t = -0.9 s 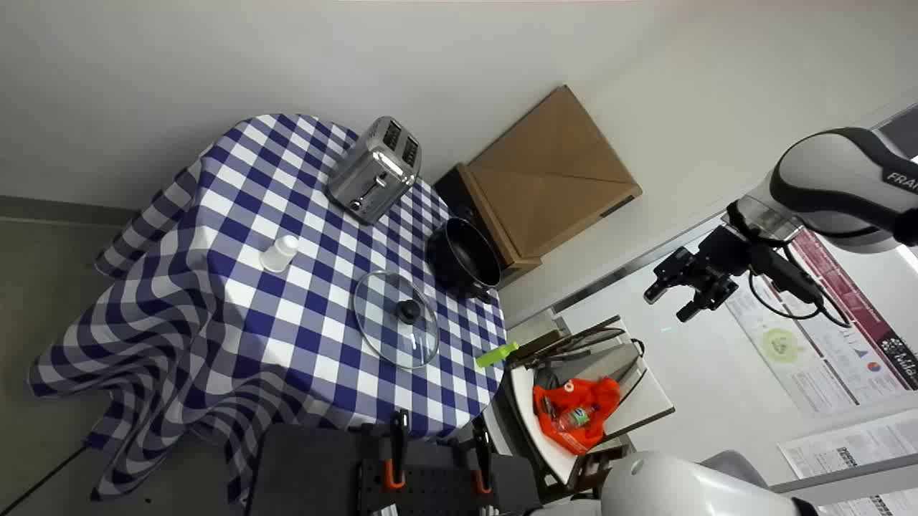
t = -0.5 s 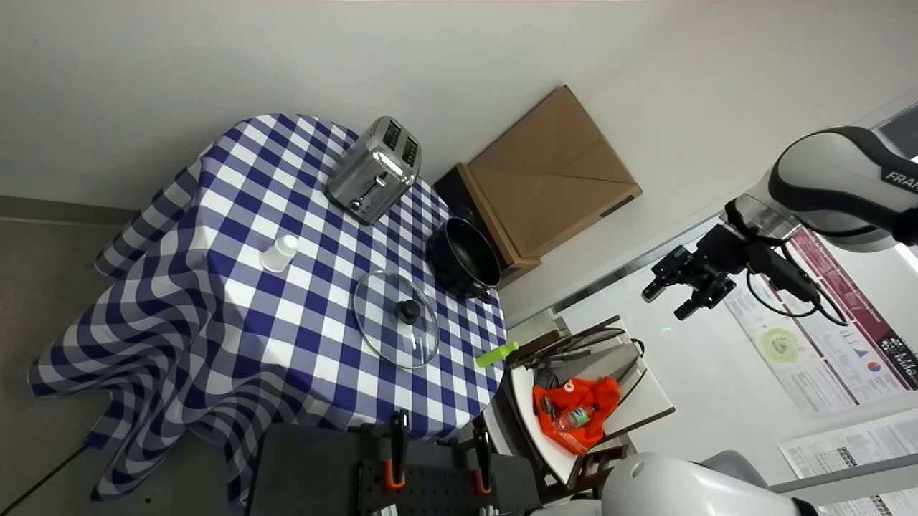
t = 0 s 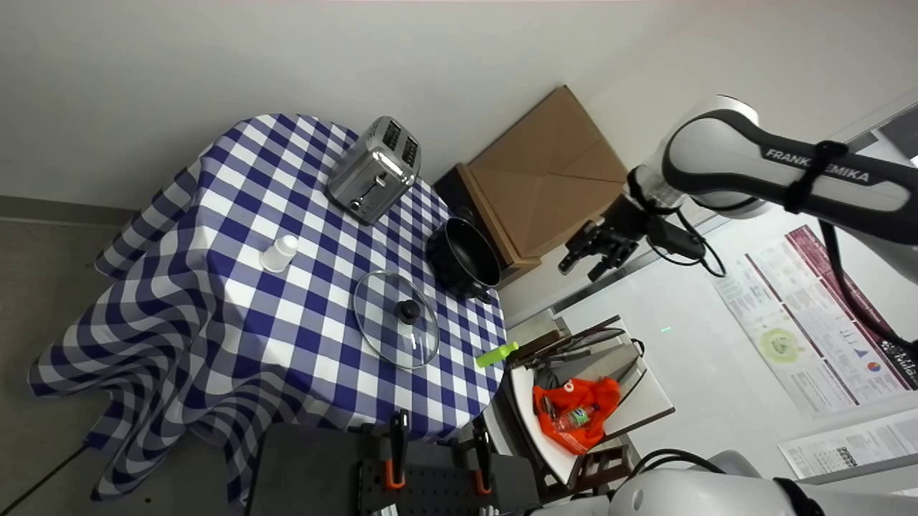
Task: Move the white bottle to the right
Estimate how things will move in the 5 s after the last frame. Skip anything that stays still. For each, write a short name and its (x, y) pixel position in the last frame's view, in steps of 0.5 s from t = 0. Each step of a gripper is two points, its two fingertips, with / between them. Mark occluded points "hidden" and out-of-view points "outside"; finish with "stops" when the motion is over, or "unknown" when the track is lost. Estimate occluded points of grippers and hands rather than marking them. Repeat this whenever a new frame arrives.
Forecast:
white bottle: (280, 254) (280, 254) (280, 254) (280, 254) (280, 254) (280, 254) (280, 254) (297, 240) (369, 218) (441, 245) (482, 276)
gripper: (592, 279)/(564, 272) (470, 245)/(441, 252) (381, 236)/(354, 255) (351, 225)/(329, 246) (321, 219)/(301, 240) (305, 231)/(286, 253) (292, 245)/(283, 257) (302, 237)/(293, 246) (382, 213)/(373, 217) (451, 242)/(443, 244) (494, 277)/(485, 277)

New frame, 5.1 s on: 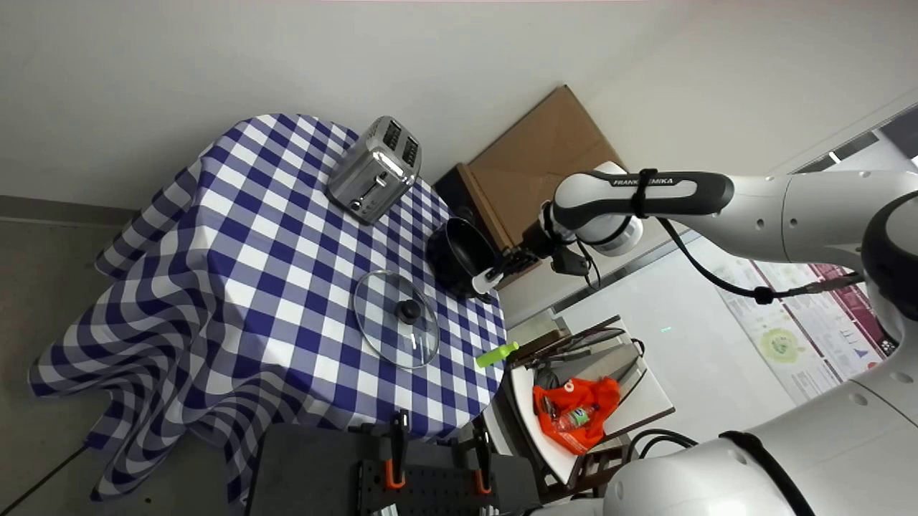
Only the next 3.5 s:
white bottle: (486, 280) (495, 301) (491, 324) (482, 338) (474, 350) (470, 358) stops
gripper: (496, 280)/(488, 280) (504, 304)/(495, 301) (500, 325)/(491, 322) (491, 339)/(482, 336) (482, 355)/(473, 351) (478, 365)/(469, 362) (483, 366)/(466, 360) (494, 342)/(473, 334)

